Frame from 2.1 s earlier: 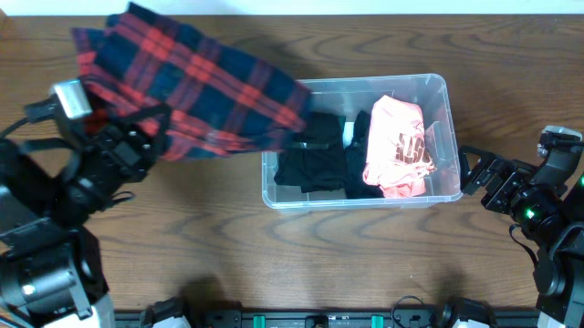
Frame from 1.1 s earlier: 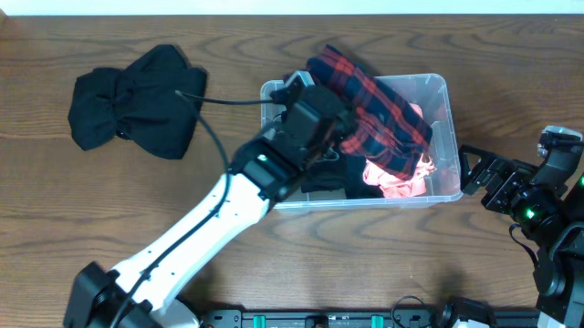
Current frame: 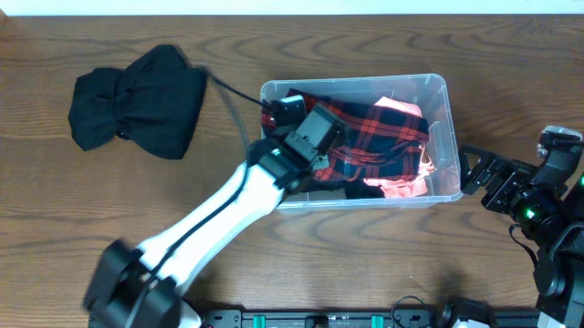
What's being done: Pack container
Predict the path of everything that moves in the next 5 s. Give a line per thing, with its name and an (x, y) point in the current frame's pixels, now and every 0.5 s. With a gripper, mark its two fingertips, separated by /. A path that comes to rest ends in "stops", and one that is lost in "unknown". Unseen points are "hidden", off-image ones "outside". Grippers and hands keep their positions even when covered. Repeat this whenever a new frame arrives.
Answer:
dark green bundled garment: (141, 103) (141, 103) (141, 103) (141, 103) (141, 103) (141, 103) (141, 103) (142, 103) (151, 98) (202, 91) (263, 86)
robot's left gripper: (302, 145)/(307, 144) (305, 151)/(308, 151) (310, 97)/(328, 100) (301, 129)/(315, 131) (198, 79)/(244, 73) (53, 122)/(79, 89) (43, 146)/(55, 115) (73, 132)/(84, 108) (92, 121)/(92, 121) (99, 78)/(99, 77) (235, 78)/(236, 79)

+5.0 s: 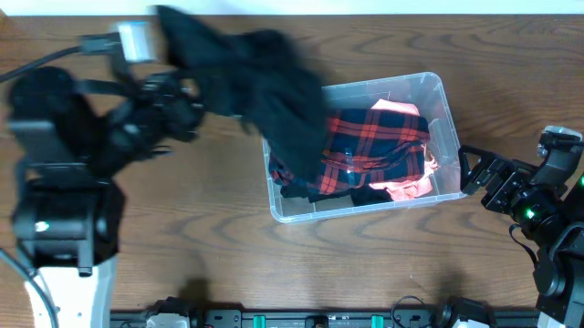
red and navy plaid shirt: (345, 148) (345, 148) (345, 148) (345, 148) (343, 152) (341, 151) (332, 151) (330, 150) stops
dark green bundled garment: (255, 85) (367, 98) (392, 146) (383, 153) (380, 162) (369, 159) (348, 158) (349, 157) stops
clear plastic bin: (360, 148) (360, 148) (360, 148) (360, 148) (360, 153) (357, 153) (347, 152) stops
robot's left gripper: (223, 78)/(224, 78) (377, 69)/(378, 69) (394, 118)/(395, 118) (346, 162)/(347, 162) (332, 182)/(335, 182) (312, 151)/(315, 152) (290, 146)/(295, 147) (273, 133)/(278, 133) (290, 160)/(310, 165) (285, 171)/(312, 180) (330, 195)/(349, 217)

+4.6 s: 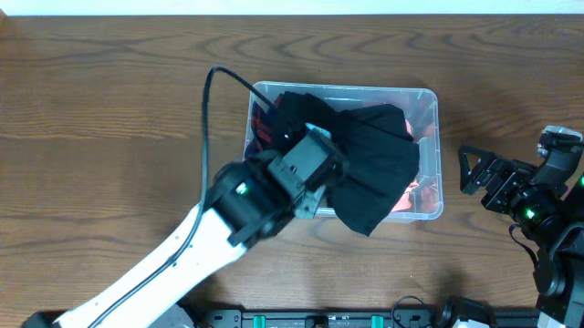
red and navy plaid shirt: (327, 148) (326, 148) (331, 140) (334, 135) (333, 135) (323, 140) (309, 146) (309, 146) (309, 146) (310, 143) (312, 138)
dark green bundled garment: (352, 157) (352, 154) (355, 143) (357, 137) (358, 138) (348, 145) (334, 156) (334, 156) (335, 158) (334, 151) (335, 142)
clear plastic bin: (344, 150) (343, 150) (348, 141) (351, 135) (351, 135) (340, 141) (325, 150) (325, 151) (325, 153) (326, 148) (328, 139)
robot's left gripper: (291, 174)/(319, 187) (338, 195)/(356, 217) (368, 182)/(384, 198) (348, 158)/(369, 174) (362, 144)/(382, 158) (346, 160)/(364, 175) (335, 157)/(358, 175) (343, 180)/(360, 200) (347, 187)/(363, 212) (359, 183)/(373, 204) (351, 168)/(367, 189)

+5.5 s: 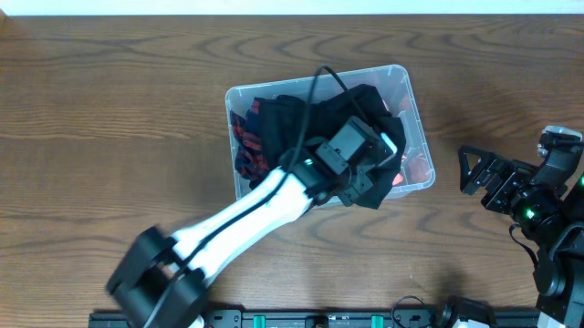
dark green bundled garment: (335, 142) (334, 144) (329, 151) (326, 152) stops
robot's left gripper: (364, 172)/(364, 173) (357, 181)/(358, 182) (303, 127)/(323, 144) (279, 132)/(296, 140) (261, 139)/(282, 148) (263, 167)/(281, 174) (225, 124)/(257, 131) (107, 166)/(168, 147) stops
robot's right gripper: (462, 148)/(509, 162) (462, 148)/(509, 162) (462, 148)/(509, 162) (462, 148)/(509, 162) (462, 148)/(509, 162) (462, 148)/(509, 162) (462, 148)/(509, 162) (462, 148)/(509, 162) (462, 148)/(509, 162) (456, 171)/(512, 179) (437, 198)/(488, 204)

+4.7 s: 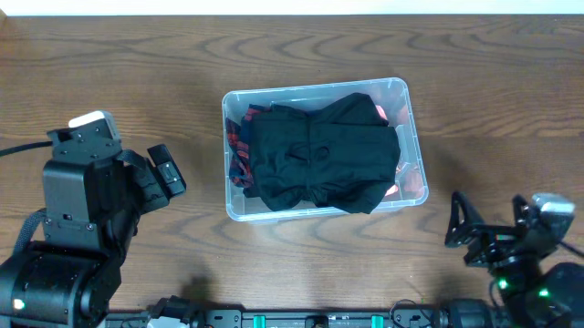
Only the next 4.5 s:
robot's left gripper: (107, 170)/(168, 150) (107, 170)/(168, 150) (107, 170)/(168, 150) (107, 170)/(168, 150) (96, 171)/(158, 150) (121, 188)/(180, 181) (150, 210)/(200, 206) (161, 212)/(207, 208) stops
robot's right gripper: (456, 191)/(513, 197) (428, 198)/(476, 202) (419, 199)/(465, 203) stops

